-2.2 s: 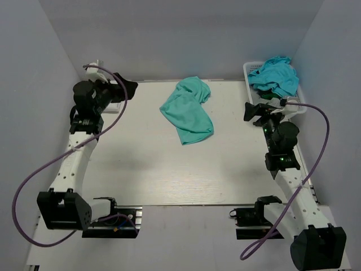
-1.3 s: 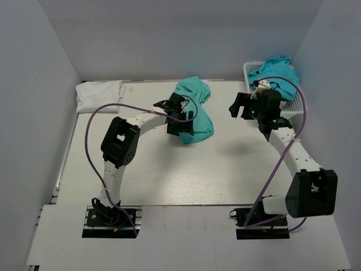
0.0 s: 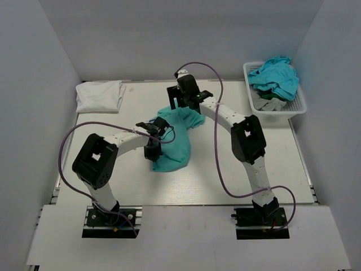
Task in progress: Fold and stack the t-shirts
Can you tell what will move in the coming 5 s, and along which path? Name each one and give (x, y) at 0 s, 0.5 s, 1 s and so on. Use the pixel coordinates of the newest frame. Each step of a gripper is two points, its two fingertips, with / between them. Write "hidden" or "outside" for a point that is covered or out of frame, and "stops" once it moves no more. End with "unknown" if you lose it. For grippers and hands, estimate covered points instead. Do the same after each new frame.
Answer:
teal green t-shirt: (174, 137) (174, 136) (174, 130) (188, 117) (193, 122) (188, 135) (187, 139) (188, 139) (188, 138) (187, 137) (189, 135)
robot's left gripper: (154, 160)/(154, 160) (152, 162)/(152, 162) (151, 149)/(151, 149) (128, 108)/(128, 108) (121, 108)/(121, 108) (128, 115)/(128, 115) (125, 114)/(140, 109) (150, 126)/(167, 124) (179, 164)/(193, 169) (184, 166)/(198, 173) (187, 165)/(191, 167)
robot's right gripper: (173, 104)/(188, 100) (180, 106)/(185, 105) (192, 89)/(192, 89) (240, 69)/(240, 69) (246, 104)/(246, 104) (240, 118)/(240, 118) (221, 110)/(238, 111) (208, 118)/(224, 114) (201, 129)/(215, 123) (209, 121)/(209, 121) (206, 118)/(206, 118)

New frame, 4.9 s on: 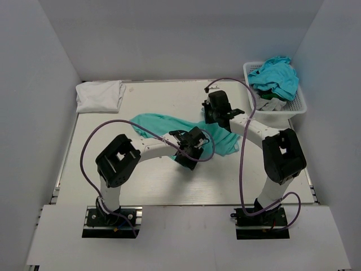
teal green t-shirt: (187, 137) (197, 130) (203, 122) (197, 110) (203, 129) (204, 135) (200, 137) (195, 136) (195, 133) (194, 132) (189, 122)
robot's left gripper: (185, 165)/(193, 169) (180, 156)/(180, 156) (157, 109)/(157, 109) (131, 83)/(131, 83) (118, 90)/(118, 90) (129, 76)/(129, 76) (145, 109)/(145, 109) (130, 96)/(145, 91) (136, 107)/(153, 104) (144, 124)/(160, 121) (134, 112)/(149, 107)
robot's right gripper: (206, 117)/(206, 117) (214, 115)/(214, 115) (251, 91)/(251, 91) (270, 70)/(270, 70) (308, 77)/(308, 77) (262, 53)/(262, 53) (216, 83)/(216, 83) (195, 86)/(210, 83) (207, 98)/(224, 97) (213, 134)/(229, 134) (205, 127)/(220, 127)

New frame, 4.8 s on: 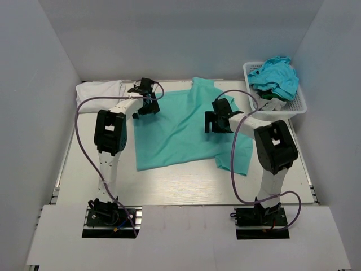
teal green t-shirt: (192, 127) (188, 121) (186, 120) (186, 120) (186, 120) (185, 121) (184, 125) (185, 121) (185, 117) stops
robot's left gripper: (138, 118)/(153, 114) (134, 106)/(149, 103) (121, 125)/(137, 116) (126, 164)/(138, 155) (133, 157)/(135, 155) (135, 157)/(135, 157) (133, 162)/(133, 162) (132, 134)/(132, 134) (131, 126)/(131, 126) (124, 124)/(135, 111) (135, 136)/(147, 124)
robot's right gripper: (208, 132)/(223, 132) (202, 125)/(217, 124) (214, 125)/(230, 126) (228, 153)/(244, 159) (223, 161)/(238, 167) (230, 165)/(230, 165) (229, 169)/(229, 169) (225, 131)/(225, 131) (221, 107)/(221, 107) (209, 104)/(223, 107) (217, 118)/(231, 121)

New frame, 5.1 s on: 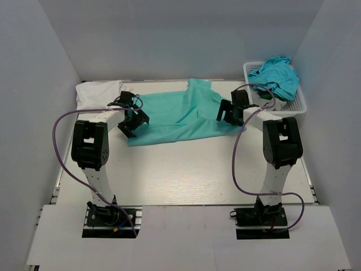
teal green t-shirt: (185, 116) (181, 138) (178, 142) (177, 143) (177, 143) (177, 143) (180, 137) (181, 136) (179, 135) (177, 142) (177, 145)
robot's left gripper: (135, 136)/(147, 124) (130, 159)/(144, 148) (120, 132)/(134, 120) (111, 125)/(124, 115) (114, 124)/(124, 115) (120, 118)/(120, 117) (120, 115)/(120, 115) (119, 114)/(119, 114) (118, 112)/(118, 112) (118, 126)/(118, 126) (114, 144)/(116, 142)
robot's right gripper: (218, 120)/(232, 123) (217, 147)/(231, 151) (210, 111)/(226, 112) (204, 100)/(218, 100) (206, 103)/(216, 102) (208, 103)/(208, 103) (210, 86)/(210, 86) (213, 84)/(213, 84) (219, 90)/(219, 90) (222, 118)/(222, 118) (228, 140)/(233, 139)

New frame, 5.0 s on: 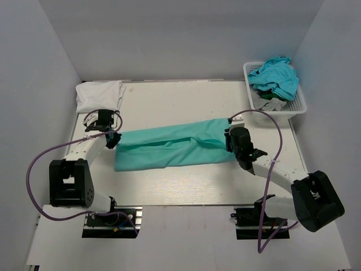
teal green t-shirt: (177, 145) (177, 145) (177, 145) (175, 144) (180, 144) (183, 148) (183, 150) (182, 143) (183, 129) stops
robot's left gripper: (114, 144)/(116, 142) (106, 140)/(118, 126) (129, 144)/(142, 132) (129, 157)/(141, 148) (165, 171)/(173, 170) (177, 172)/(194, 175) (144, 156)/(165, 154) (133, 160)/(152, 155) (144, 157)/(162, 153) (157, 168)/(174, 167) (165, 175)/(169, 175)
robot's right gripper: (228, 140)/(233, 139) (218, 141)/(235, 140) (190, 143)/(203, 139) (192, 140)/(206, 140) (179, 111)/(192, 109) (178, 109)/(190, 105) (183, 123)/(198, 120) (177, 139)/(192, 136) (176, 118)/(190, 116) (188, 120)/(204, 118) (195, 169)/(208, 170)

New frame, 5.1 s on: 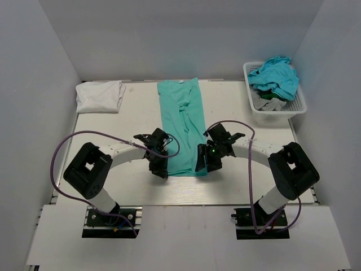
teal green t-shirt: (183, 128) (183, 129) (183, 121) (184, 126) (184, 130) (184, 130) (184, 130) (184, 128) (184, 120) (185, 109) (183, 106)
robot's left gripper: (164, 177)/(167, 177) (165, 175)/(165, 175) (167, 146)/(170, 145) (166, 170)/(173, 170) (167, 174)/(176, 175) (162, 175)/(172, 175) (163, 177)/(173, 178) (169, 179)/(169, 179) (171, 150)/(171, 150) (166, 119)/(166, 119) (166, 107)/(166, 107)
robot's right gripper: (196, 170)/(205, 171) (202, 175)/(202, 175) (196, 143)/(196, 143) (204, 169)/(204, 169) (204, 175)/(204, 175) (206, 178)/(206, 178) (205, 177)/(205, 177) (205, 177)/(205, 177) (200, 148)/(200, 148) (197, 120)/(197, 120) (196, 105)/(196, 105)

